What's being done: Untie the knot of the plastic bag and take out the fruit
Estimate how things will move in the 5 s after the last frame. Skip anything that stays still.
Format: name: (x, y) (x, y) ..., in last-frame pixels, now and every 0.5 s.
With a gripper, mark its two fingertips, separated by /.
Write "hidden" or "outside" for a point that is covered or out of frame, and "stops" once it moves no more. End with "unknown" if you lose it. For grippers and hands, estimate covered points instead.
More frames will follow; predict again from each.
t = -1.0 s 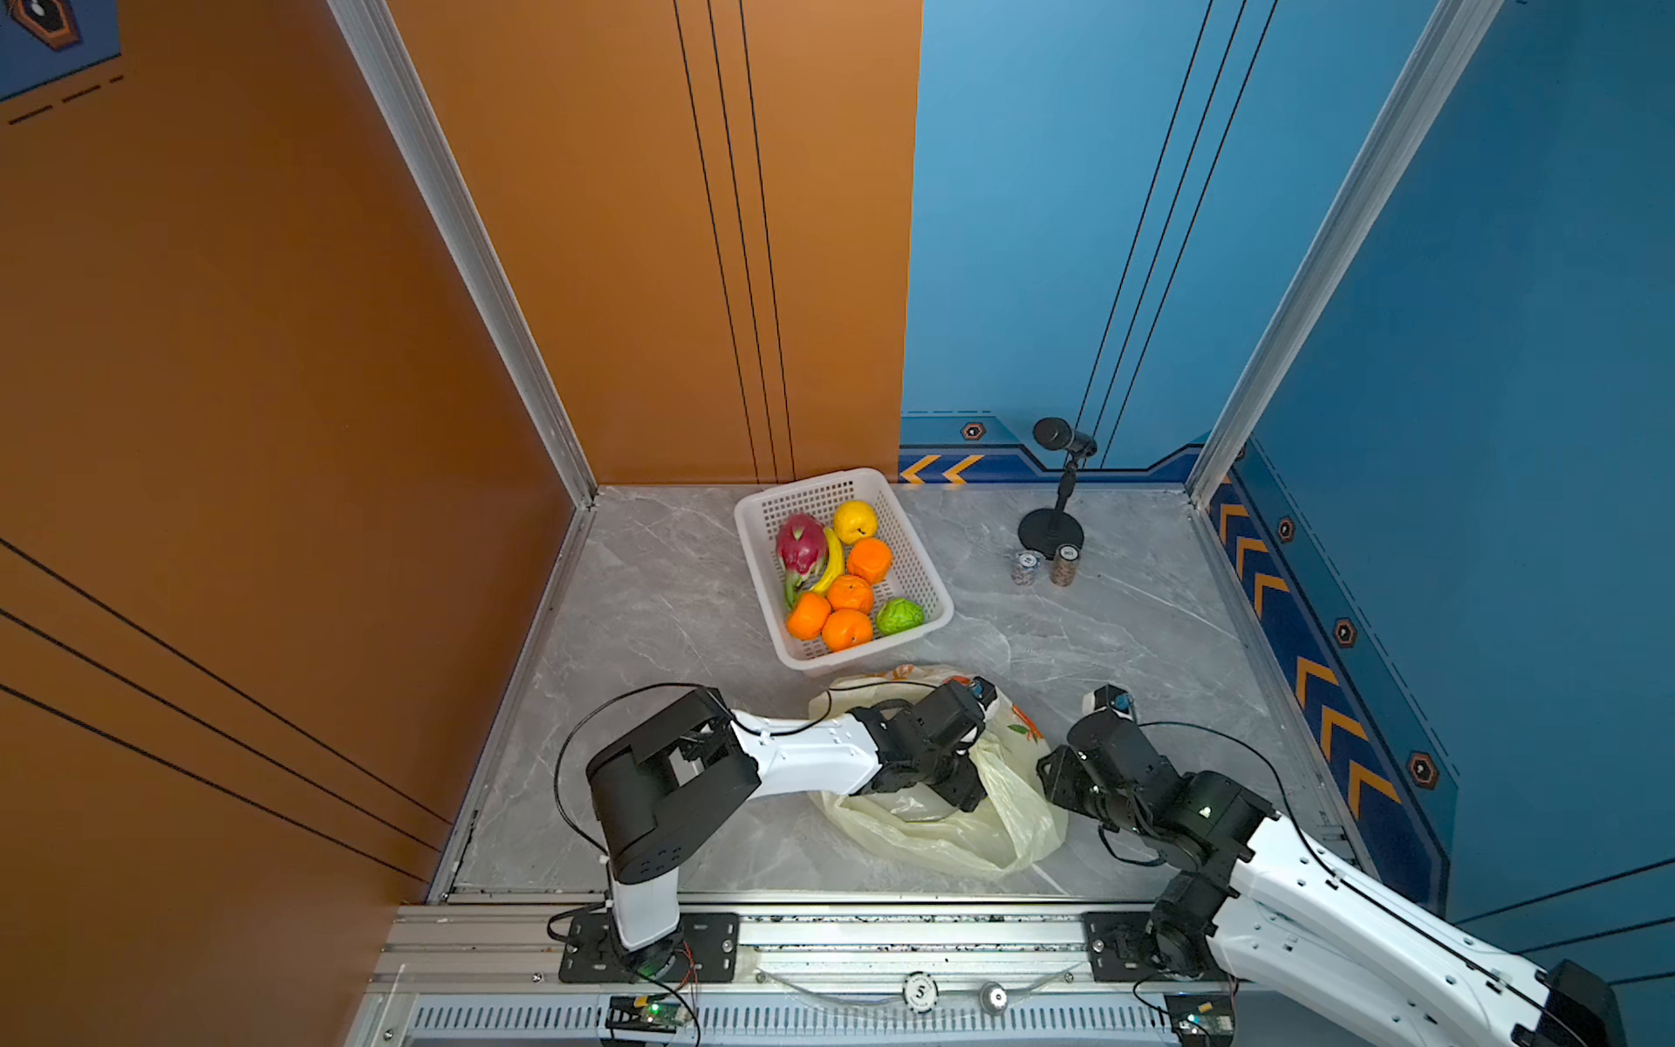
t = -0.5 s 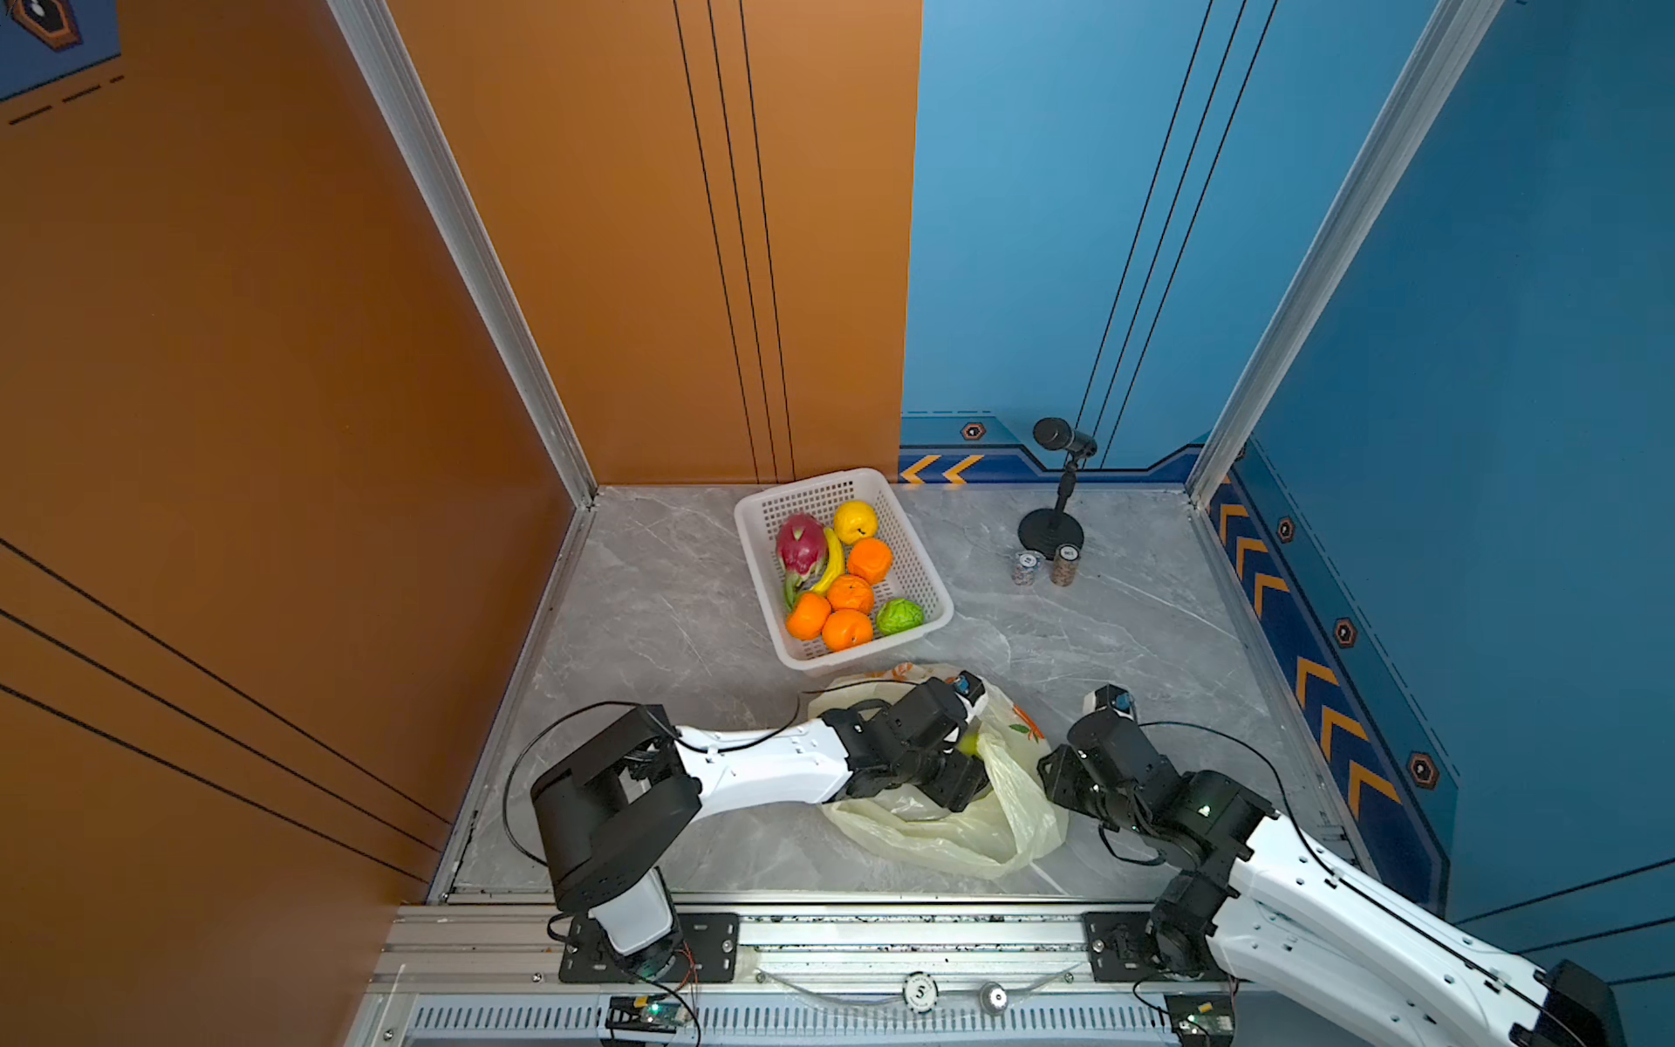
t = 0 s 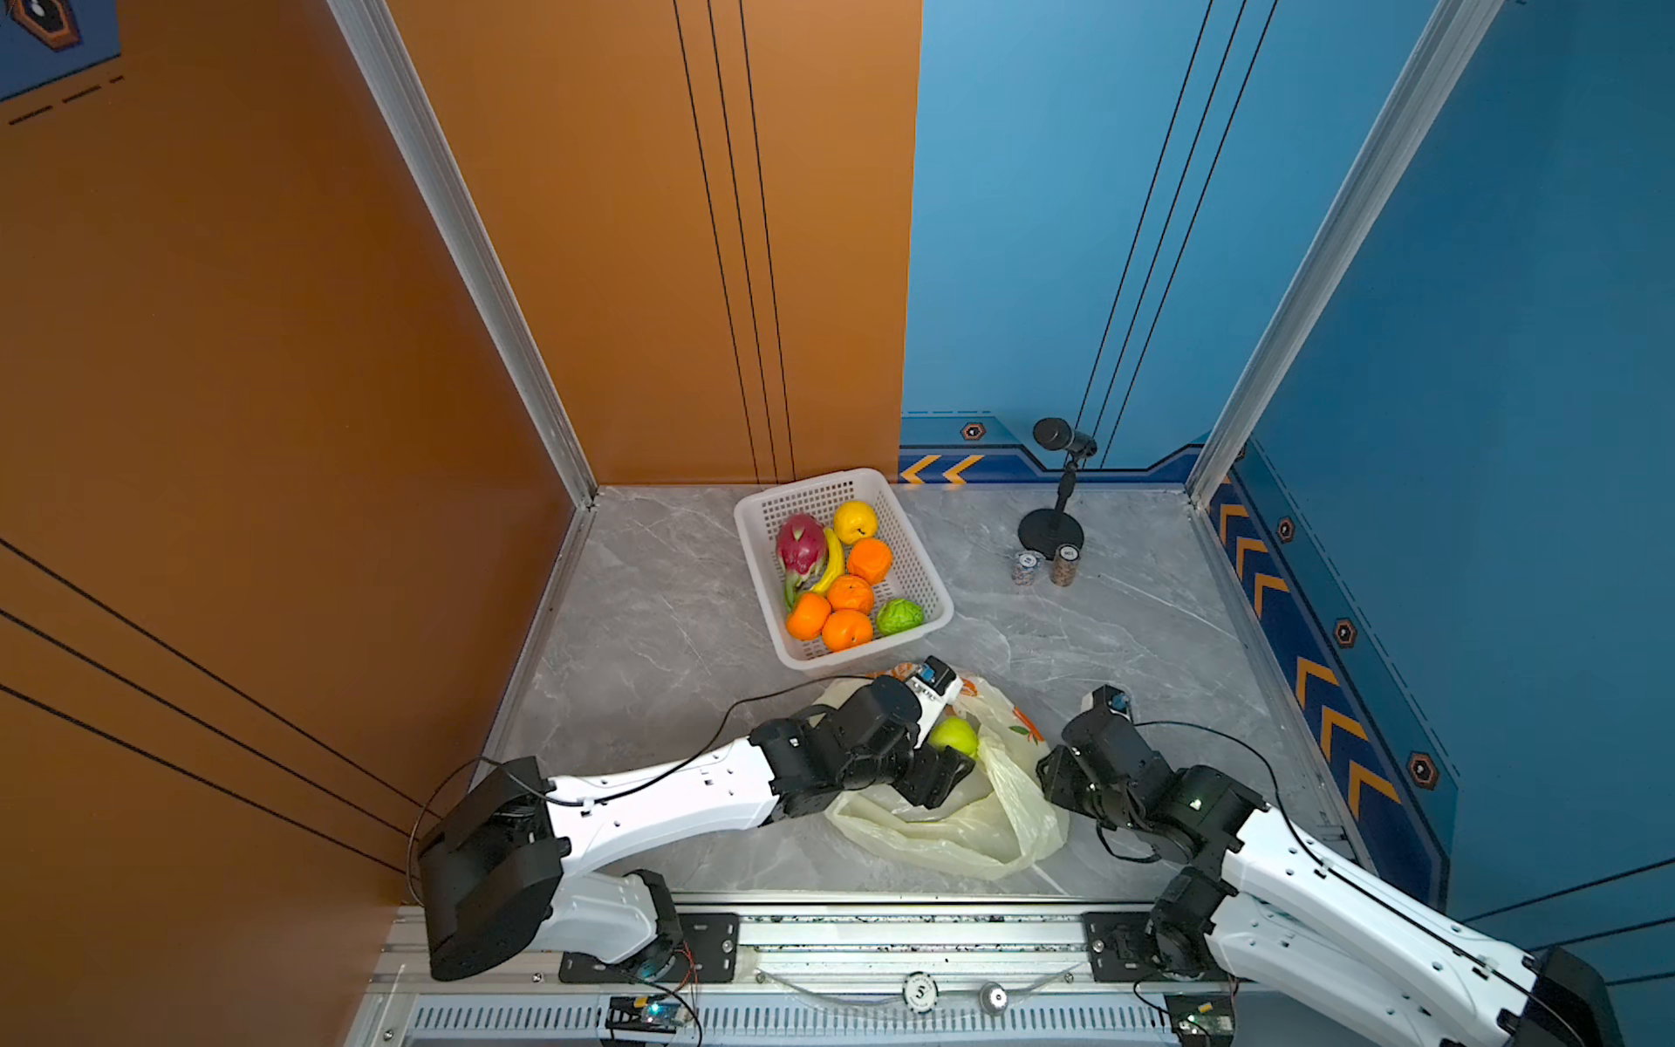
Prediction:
green apple: (953, 738) (933, 685) (890, 602) (856, 555) hidden hidden (845, 558) stops
robot's left gripper: (930, 733)/(970, 765) (916, 685)/(958, 711) (867, 587)/(912, 599) (828, 551)/(871, 554) (831, 547)/(871, 548) (831, 555)/(875, 556) (807, 546)/(864, 548) (734, 572)/(802, 574) (666, 643)/(736, 641) (641, 657)/(707, 652) (655, 635)/(717, 633)
robot's right gripper: (1039, 768)/(1063, 776) (1025, 727)/(1067, 743) (1011, 694)/(1069, 710) (997, 676)/(1059, 692) (1000, 675)/(1061, 691) (1008, 675)/(1068, 692) (1060, 643)/(1130, 659) (1116, 635)/(1189, 660) (1104, 648)/(1172, 661) (1087, 627)/(1152, 635) (1086, 627)/(1152, 635)

